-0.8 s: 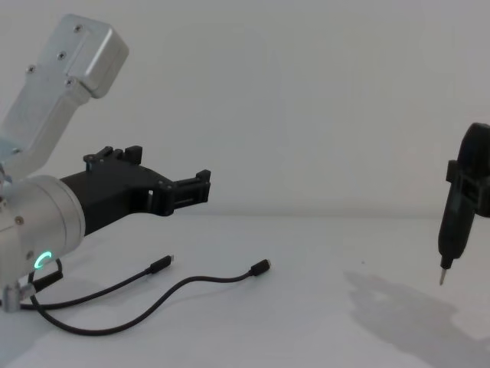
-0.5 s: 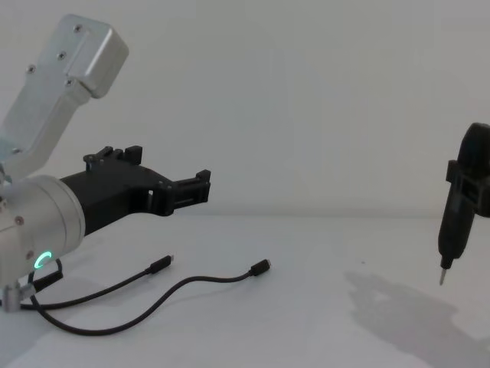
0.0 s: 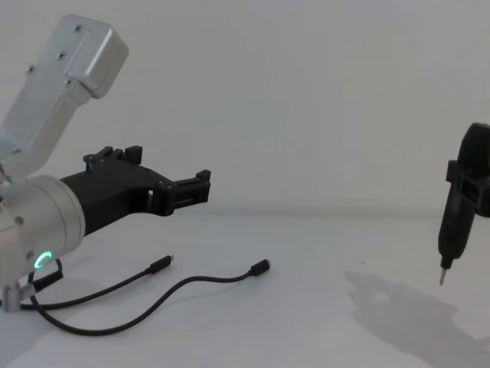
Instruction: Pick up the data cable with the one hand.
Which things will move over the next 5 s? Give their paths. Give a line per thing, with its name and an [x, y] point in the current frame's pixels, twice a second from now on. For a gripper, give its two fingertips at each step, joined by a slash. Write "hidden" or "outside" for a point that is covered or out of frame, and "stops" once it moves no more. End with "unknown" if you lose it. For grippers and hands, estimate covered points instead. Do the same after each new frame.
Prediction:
black voltage tester pen: [463, 196] [463, 196] [463, 196] [453, 194] [376, 172] [319, 155] [302, 147] [296, 144] stops
left gripper: [205, 185]/[136, 157] [205, 185]/[136, 157] [205, 185]/[136, 157] [205, 185]/[136, 157] [206, 185]/[136, 157] [211, 198]/[146, 168] [216, 234]/[159, 198] [208, 267]/[158, 231] [220, 277]/[171, 249] [225, 284]/[177, 257] [227, 291]/[179, 263]
right gripper: [462, 185]/[452, 171] [462, 185]/[452, 171] [462, 185]/[452, 171] [449, 182]/[444, 169] [369, 155]/[375, 148] [310, 135]/[324, 132] [292, 127]/[307, 125] [286, 124]/[302, 122] stops

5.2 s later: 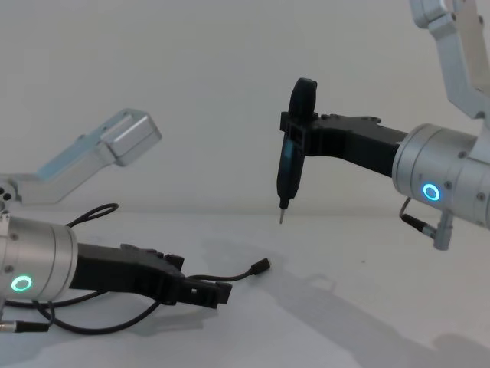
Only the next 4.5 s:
black voltage tester pen: [295, 144] [295, 144] [295, 144] [291, 149] [284, 161] [276, 176] [265, 186] [265, 179] [264, 179] [261, 184]
left gripper: [226, 294]/[178, 266] [223, 296]/[182, 272] [212, 291]/[192, 279] [204, 287]/[195, 282] stops
right gripper: [284, 123]/[301, 122] [284, 123]/[301, 122] [284, 123]/[301, 122] [280, 129]/[297, 127] [273, 143]/[290, 140] [265, 158]/[281, 154] [255, 168]/[271, 164] [254, 161]/[270, 157] [253, 161]/[269, 157] [250, 166]/[266, 162]

